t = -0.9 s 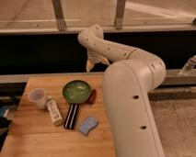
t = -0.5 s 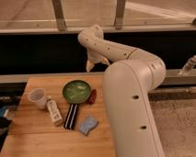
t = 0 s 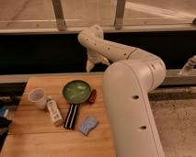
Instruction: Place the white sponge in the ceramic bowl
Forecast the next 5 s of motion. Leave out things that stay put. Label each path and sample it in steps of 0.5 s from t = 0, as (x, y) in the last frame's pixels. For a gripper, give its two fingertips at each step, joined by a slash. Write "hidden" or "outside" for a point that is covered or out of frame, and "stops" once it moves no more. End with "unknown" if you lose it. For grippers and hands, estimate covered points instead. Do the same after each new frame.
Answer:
robot's right gripper: (89, 74)/(106, 67) (89, 74)/(106, 67) (89, 74)/(106, 67) (89, 80)/(106, 71) (93, 84)/(111, 77) (94, 90)/(112, 85) (93, 98)/(112, 92) (92, 105)/(111, 100) (89, 112)/(108, 107) (87, 116)/(106, 111) (85, 121)/(104, 115)

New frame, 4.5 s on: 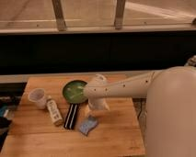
blue sponge: (89, 126) (88, 126) (88, 127) (87, 127) (88, 127) (89, 126) (89, 119) (90, 108) (88, 96) (83, 86) (80, 85)
robot's right gripper: (87, 116)/(106, 111) (85, 121)/(104, 115) (83, 123)/(102, 116) (84, 125)/(99, 119) (90, 122)/(93, 121) (92, 120)/(93, 120) (92, 113)/(93, 113) (94, 100)/(95, 99) (94, 87)/(95, 87) (85, 80)/(86, 79) (80, 78)/(82, 77)

